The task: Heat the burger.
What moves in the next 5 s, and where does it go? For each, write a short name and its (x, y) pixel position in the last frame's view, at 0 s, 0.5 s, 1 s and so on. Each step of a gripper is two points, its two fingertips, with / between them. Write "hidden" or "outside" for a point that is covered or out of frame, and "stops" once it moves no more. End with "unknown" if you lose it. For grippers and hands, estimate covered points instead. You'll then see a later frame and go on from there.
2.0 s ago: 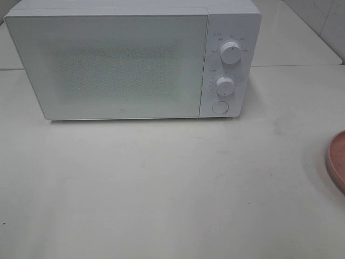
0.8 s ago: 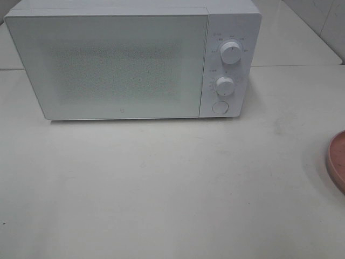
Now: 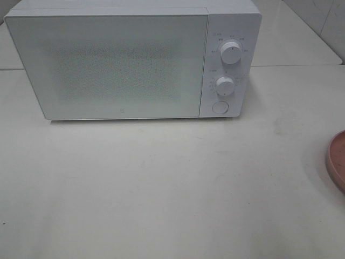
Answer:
black robot gripper: outside outside (324, 73)/(327, 64) (297, 82)/(300, 73) (276, 91)/(280, 84) (258, 101)/(262, 95) (239, 111)/(243, 107) (246, 101)/(251, 98) (251, 107)/(254, 109) (256, 117)/(257, 125) (249, 134)/(251, 142)

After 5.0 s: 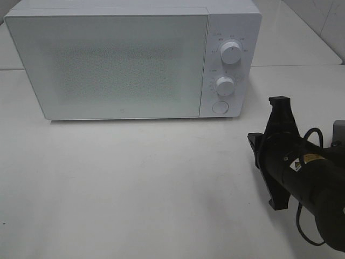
white microwave door: (115, 67) (115, 67) (115, 67) (115, 67) (115, 67) (115, 67) (115, 67) (114, 70) (95, 92) (68, 118) (64, 119)
black robot gripper: (249, 134)/(251, 142) (227, 129)/(229, 137) (226, 113)/(228, 119) (222, 109)/(223, 115) (221, 107)/(222, 113) (219, 105)/(220, 110) (217, 105)/(218, 110) stops

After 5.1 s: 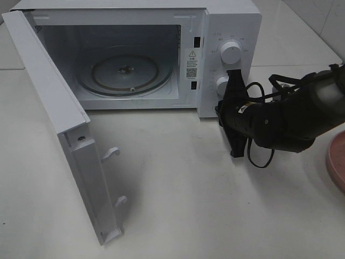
black robot gripper: (216, 106)/(217, 111) (213, 109)/(216, 114) (215, 128)/(217, 132) (237, 137)/(240, 138) (260, 146)/(263, 145) (285, 152)/(290, 149) (320, 150)/(331, 147) (327, 167)/(341, 159) (322, 183)/(339, 169) (322, 187)/(339, 174) (330, 187)/(341, 178)

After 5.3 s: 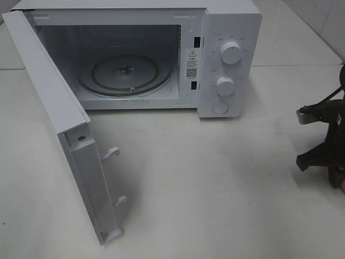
pink plate: (344, 165) (344, 163) hidden hidden hidden (344, 145) (331, 134) (296, 129) (263, 127) (234, 128) (214, 125)
burger: hidden hidden hidden hidden hidden hidden hidden (286, 105) (262, 103) (225, 101) (200, 97)
black robot gripper: (335, 187)/(342, 180) (338, 185)/(343, 179) (341, 181)/(344, 175) (341, 176)/(344, 170) (339, 175)/(343, 169) (330, 166)/(334, 160) (308, 152)/(312, 146) (278, 151)/(281, 145) (249, 154)/(252, 149) (227, 161)/(230, 155) (217, 158)/(220, 152)

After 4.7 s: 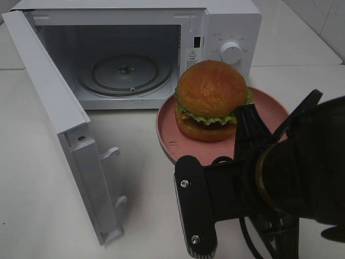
pink plate: (223, 128) (209, 122) (196, 123) (191, 127) (189, 127) (176, 124) (161, 109) (142, 99) (129, 94) (127, 84) (124, 72)
burger: (212, 101) (192, 94) (179, 98) (175, 104) (173, 105) (161, 101) (149, 87) (131, 77) (119, 73) (118, 64) (116, 53)
black robot gripper: (220, 163)/(223, 157) (216, 155)/(218, 148) (214, 153)/(218, 146) (222, 151)/(225, 144) (223, 149)/(226, 142) (209, 147)/(212, 140) (187, 131)/(190, 124) (162, 119)/(165, 113) (145, 112)/(148, 105) (135, 100)/(138, 94) (127, 86)/(130, 80)

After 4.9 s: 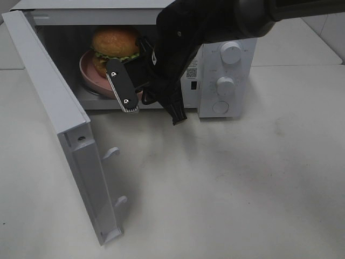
black robot gripper: (128, 87)/(131, 81) (123, 83)/(126, 78) (126, 86)/(129, 80) (127, 91)/(127, 74) (140, 104)/(133, 77) (152, 110)/(147, 80) (174, 113)/(177, 95) (205, 120)/(217, 119) (235, 127)/(250, 134) (265, 134)/(278, 141) (325, 146)/(336, 157)

